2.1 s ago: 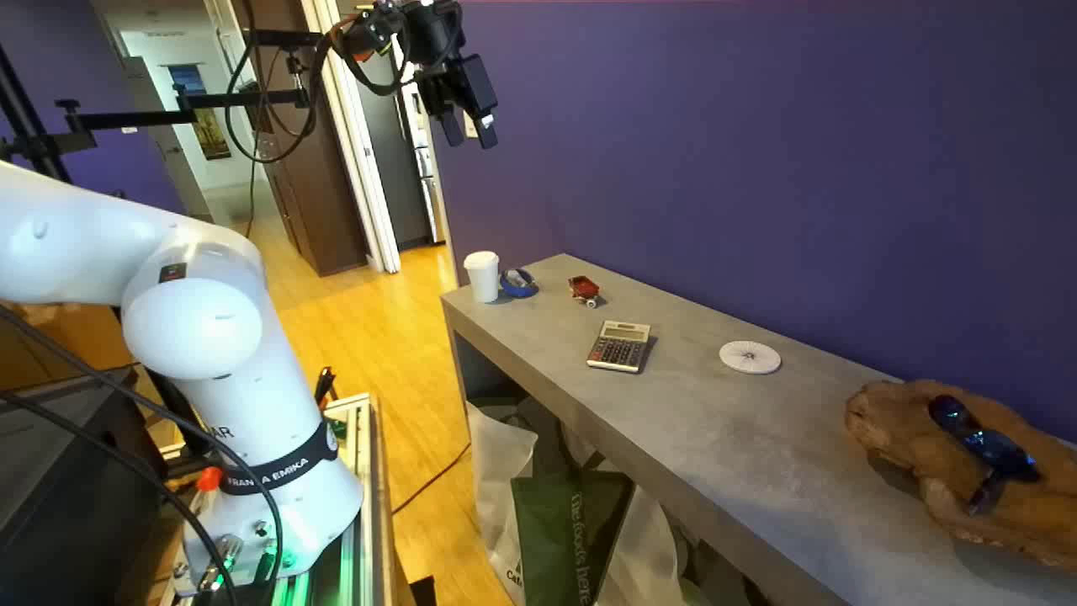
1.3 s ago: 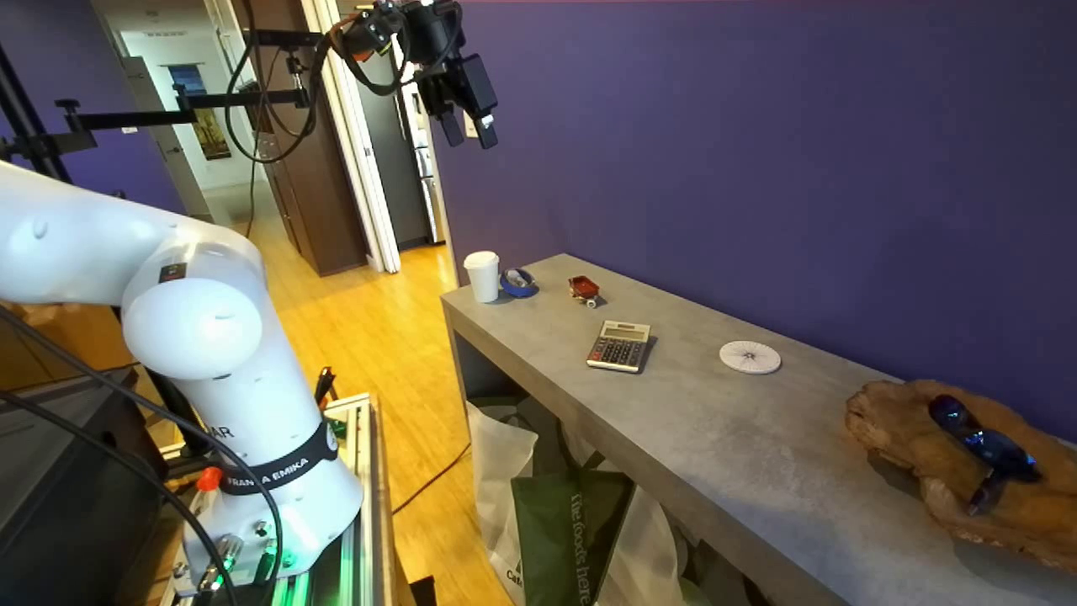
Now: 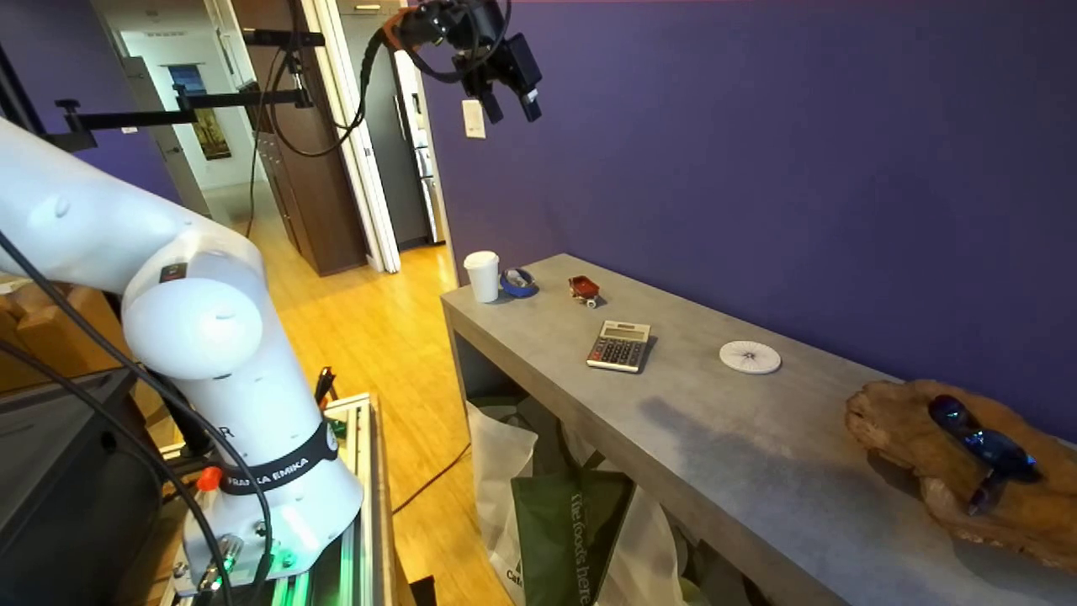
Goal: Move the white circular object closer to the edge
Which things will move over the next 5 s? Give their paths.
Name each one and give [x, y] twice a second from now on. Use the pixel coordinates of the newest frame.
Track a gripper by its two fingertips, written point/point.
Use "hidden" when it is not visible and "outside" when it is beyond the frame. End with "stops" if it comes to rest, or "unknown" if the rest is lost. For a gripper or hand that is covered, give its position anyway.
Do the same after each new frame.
gripper: [537, 118]/[502, 120] [581, 122]/[544, 124] [647, 162]/[607, 161] [687, 220]/[645, 213] [698, 233]/[657, 224] [704, 234]/[662, 226] [731, 250]/[688, 243] [754, 278]/[712, 270] [766, 303]/[723, 293] [775, 320]/[730, 310] [785, 334]/[740, 324]

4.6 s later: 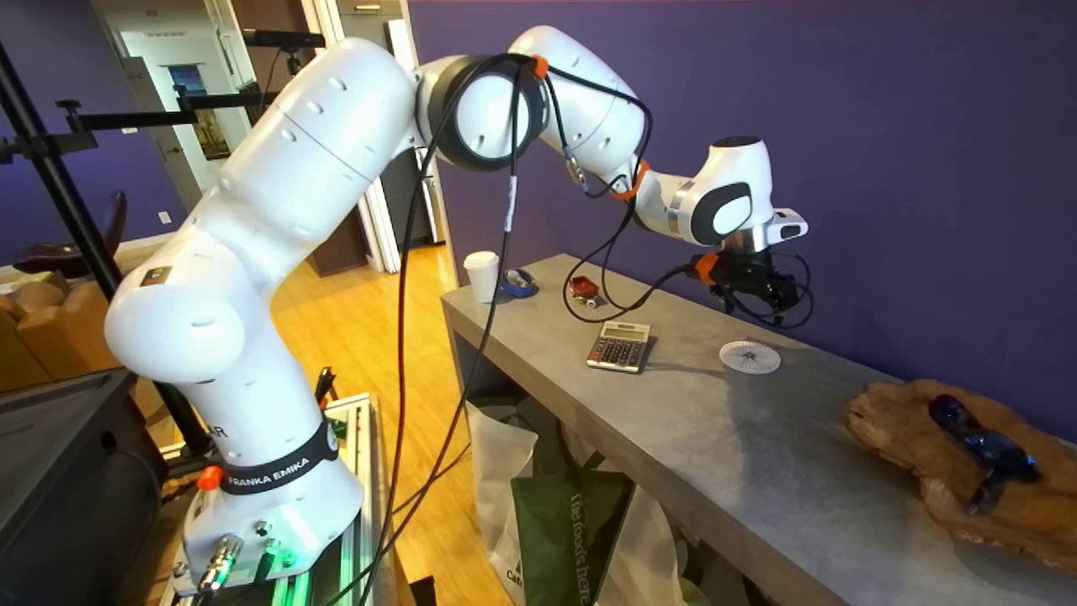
white disc: [751, 357] [751, 357] [751, 357] [750, 357] [747, 364] [743, 370] [740, 375] [735, 380] [723, 388] [706, 398] [691, 405]
gripper: [778, 323]/[733, 313] [785, 336]/[740, 326] [786, 344]/[741, 333] [790, 353]/[745, 341] [783, 359]/[738, 345] [775, 370]/[730, 354] [777, 378]/[732, 360] [773, 385]/[729, 364] [762, 394]/[719, 372] [744, 405]/[701, 381] [729, 413]/[686, 388]

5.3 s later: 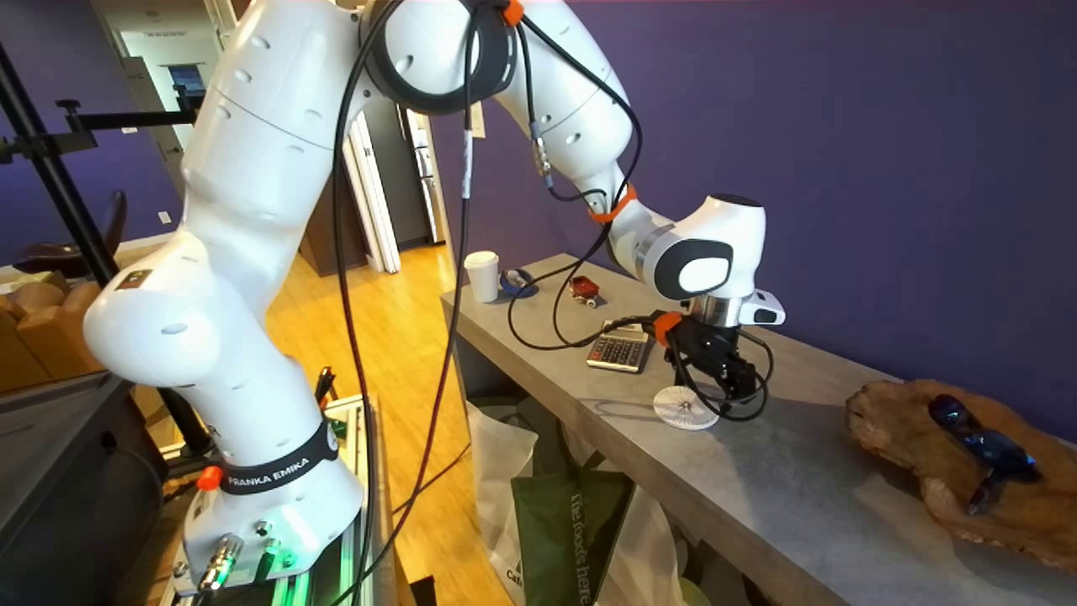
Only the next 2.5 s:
gripper: [725, 414]/[682, 389] [730, 404]/[688, 380] [741, 385]/[699, 362] [722, 356]/[676, 335] [688, 319]/[639, 301] [675, 299]/[622, 285]

